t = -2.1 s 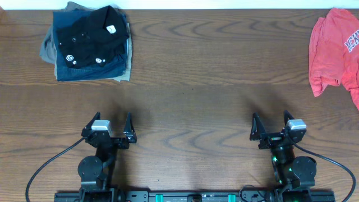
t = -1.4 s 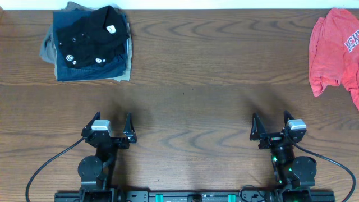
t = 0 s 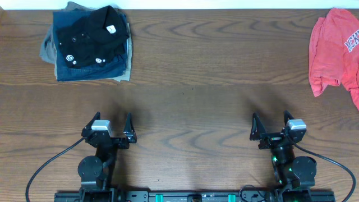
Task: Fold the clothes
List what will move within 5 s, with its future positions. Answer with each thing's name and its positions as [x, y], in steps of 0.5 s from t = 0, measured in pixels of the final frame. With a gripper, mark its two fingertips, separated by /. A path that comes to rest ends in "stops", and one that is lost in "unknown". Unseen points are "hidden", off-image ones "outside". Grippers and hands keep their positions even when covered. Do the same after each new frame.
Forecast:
robot's right gripper: [256, 114]/[284, 112] [248, 117]/[270, 112] [247, 118]/[260, 115] [252, 115]/[269, 108] [278, 66]/[310, 73] [316, 42]/[349, 52] [340, 62]/outside [335, 66]/[354, 75] [331, 69]/[346, 77] [329, 74]/[340, 79] [333, 78]/[333, 78]

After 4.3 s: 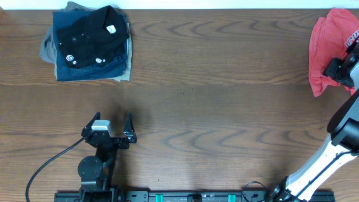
red soccer T-shirt: [341, 56] [341, 57] [342, 58] [320, 68] [285, 85] [254, 98] [242, 102] stops
robot's right gripper: [328, 72]/[342, 79] [332, 76]/[336, 78] [336, 77]/[336, 77] [319, 41]/[319, 41] [218, 48]/[218, 48] [158, 91]/[159, 90] [168, 96]/[189, 85] [234, 77]/[258, 83] [276, 90]/[306, 104] [305, 124]/[331, 149] [311, 135]/[329, 164]

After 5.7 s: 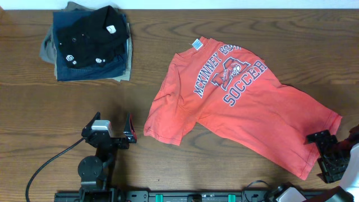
robot's left gripper: [100, 113]/[129, 113] [100, 113]/[129, 113] [100, 113]/[129, 113] [100, 113]/[129, 113] [100, 113]/[129, 113] [100, 113]/[129, 113] [100, 113]/[129, 113] [102, 112]/[130, 114] [113, 107]/[141, 115] [118, 99]/[145, 101] [130, 113]/[152, 107]
robot's right gripper: [307, 145]/[319, 173] [306, 151]/[314, 179] [304, 158]/[310, 181] [300, 164]/[304, 180] [300, 172]/[300, 172] [321, 160]/[321, 162] [322, 158]/[322, 159] [321, 156]/[321, 157] [319, 154]/[319, 154] stops

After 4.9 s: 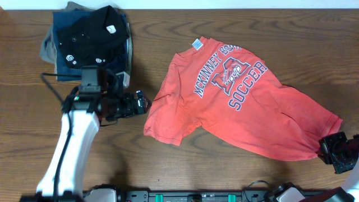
red soccer T-shirt: [239, 103] [239, 103] [239, 103] [239, 103] [238, 104] [234, 113] [230, 122] [231, 111] [233, 100] [229, 94] [224, 90]
robot's left gripper: [128, 109]/[151, 104] [137, 124]/[158, 118] [141, 126]/[158, 122] [141, 126]/[156, 122] [153, 131]/[153, 131] [147, 122]/[147, 122] [112, 124]/[113, 125] [41, 148]/[42, 149] [98, 18]/[99, 18] outside [123, 20]/[150, 14]
robot's right gripper: [319, 153]/[319, 154] [318, 153]/[319, 154] [318, 153]/[319, 153] [318, 153]/[318, 154] [317, 155]/[317, 155] [318, 156]/[318, 156] [352, 136]/[352, 136] outside outside [341, 25]/[344, 30] [309, 37]/[327, 58]

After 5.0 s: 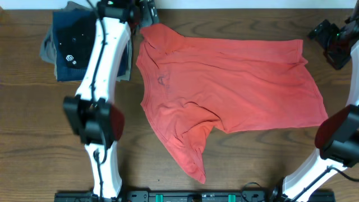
robot's left gripper: [123, 20]/[150, 14] [124, 67]/[155, 63] [158, 110]/[187, 115] [172, 129]/[198, 136] [177, 129]/[203, 134] [178, 134]/[202, 138] [182, 133]/[205, 136] [185, 135]/[201, 138] [186, 138]/[196, 139] [189, 139]/[190, 139] [188, 138]/[190, 139]
robot's right gripper: [309, 37]/[327, 58] [299, 53]/[319, 75] [297, 63]/[320, 82] [298, 63]/[321, 82] [288, 77]/[311, 94] [287, 79]/[309, 96] stops

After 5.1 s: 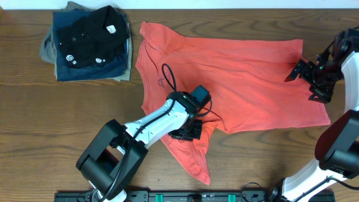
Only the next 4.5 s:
robot's left gripper: [188, 138]/[190, 139] [187, 138]/[190, 139] [188, 138]/[190, 139] [187, 138]/[189, 138] [187, 138]/[187, 138] [187, 138]/[187, 138] [193, 142]/[193, 142] [205, 155]/[205, 155] [208, 161]/[209, 162] [208, 161]/[209, 162]
robot's right gripper: [286, 81]/[308, 98] [286, 81]/[308, 98] [286, 81]/[308, 98] [286, 80]/[308, 97] [287, 81]/[309, 98] [287, 81]/[310, 98] [295, 86]/[318, 103] [310, 103]/[329, 124] [319, 110]/[334, 131] [320, 111]/[333, 131]

